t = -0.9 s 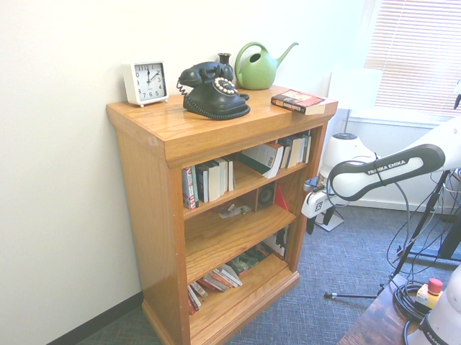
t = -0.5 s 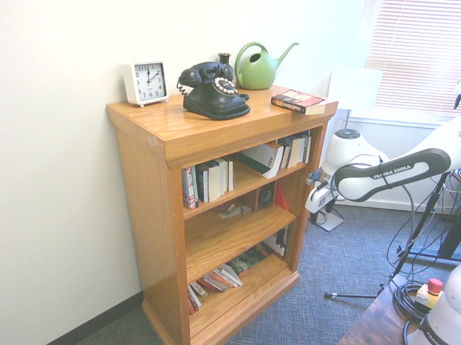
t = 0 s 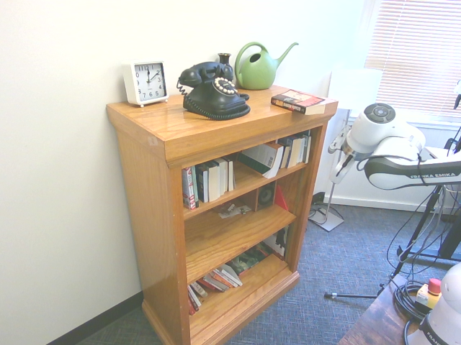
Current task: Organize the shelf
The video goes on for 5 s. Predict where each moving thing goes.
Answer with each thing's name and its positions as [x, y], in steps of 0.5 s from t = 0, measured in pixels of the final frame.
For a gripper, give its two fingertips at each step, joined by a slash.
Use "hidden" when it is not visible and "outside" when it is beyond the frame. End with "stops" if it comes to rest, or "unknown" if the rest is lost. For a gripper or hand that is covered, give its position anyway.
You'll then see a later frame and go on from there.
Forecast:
red and black paperback book: [298, 102] [298, 102] [298, 102] [298, 102] [298, 102] [298, 102] [298, 103] [305, 106] [315, 111] [323, 123] [313, 153]
robot gripper: [335, 178]/[349, 161] [325, 134]/[336, 112] [316, 128]/[324, 102] [308, 125]/[315, 98] [297, 121]/[303, 96] [295, 119]/[300, 96] [297, 113]/[300, 101] [307, 114]/[310, 106] [320, 117]/[323, 110] [331, 127]/[334, 120] [322, 154]/[326, 148]

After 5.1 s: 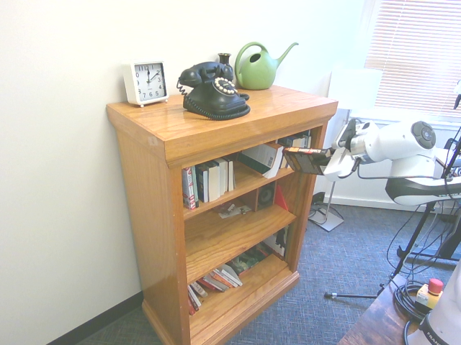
red and black paperback book: [309, 161] [291, 173] [277, 174] [264, 173] [256, 179] [252, 180] [249, 175] [246, 172] stops
robot gripper: [318, 162]/[322, 156] [298, 173]/[302, 167] [284, 173]/[288, 167] [270, 173]/[274, 167] [261, 177]/[265, 173] [255, 176]/[260, 172] [252, 171]/[257, 167] [248, 169]/[254, 165] [245, 170]/[251, 167] [244, 171]/[250, 167] [242, 174]/[258, 163]

